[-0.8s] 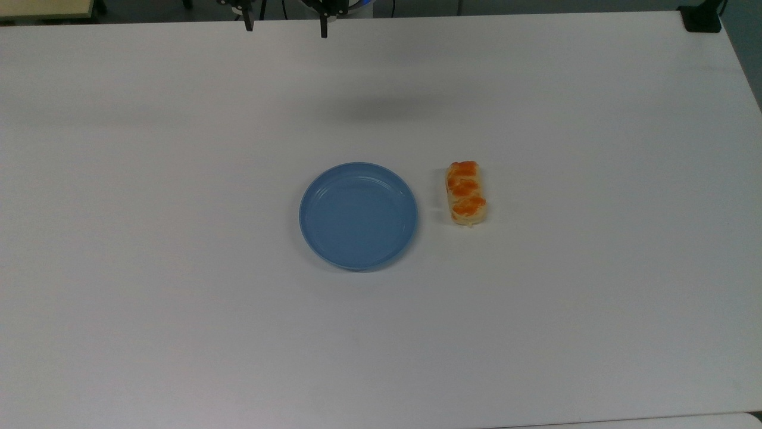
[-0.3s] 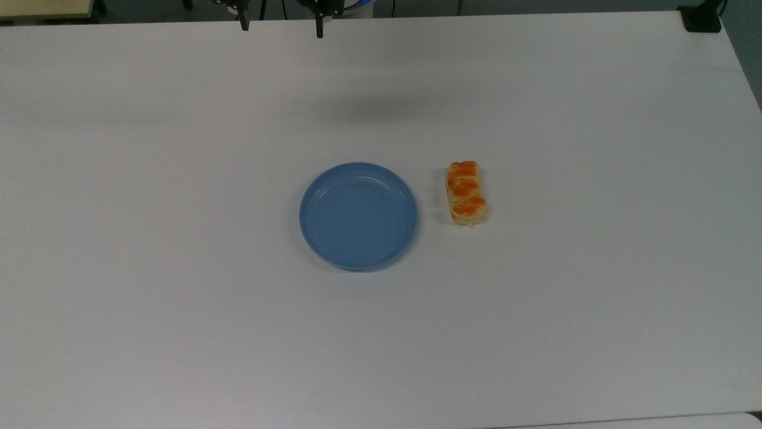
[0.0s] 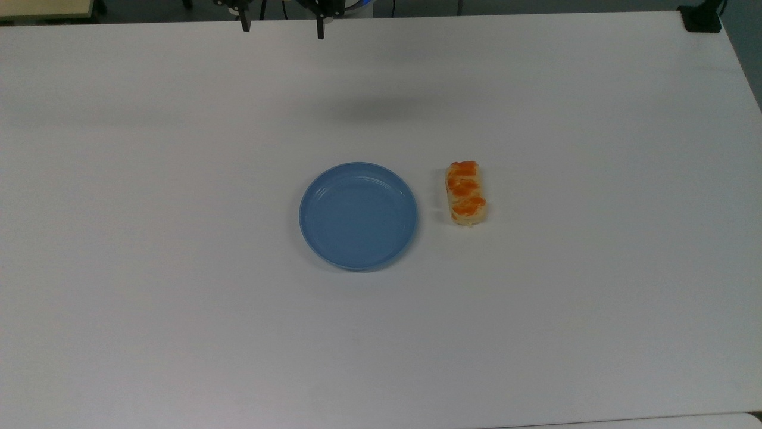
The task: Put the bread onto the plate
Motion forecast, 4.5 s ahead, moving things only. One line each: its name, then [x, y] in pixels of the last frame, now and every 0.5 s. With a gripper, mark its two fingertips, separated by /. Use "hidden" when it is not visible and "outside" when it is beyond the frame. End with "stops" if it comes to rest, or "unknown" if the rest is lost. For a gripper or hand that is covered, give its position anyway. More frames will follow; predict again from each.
toasted bread: [467, 193] [467, 193] [467, 193] [467, 193] [469, 195] [448, 190] [377, 202] [360, 212] stops
robot gripper: [246, 31]/[320, 38] [299, 65]/[372, 72] [419, 147]/[481, 153] [439, 186]/[494, 191] [451, 199]/[485, 198] [431, 193]/[464, 192] [362, 205]/[395, 202] [339, 219]/[380, 213] [316, 182]/[372, 179] [296, 147]/[363, 147]

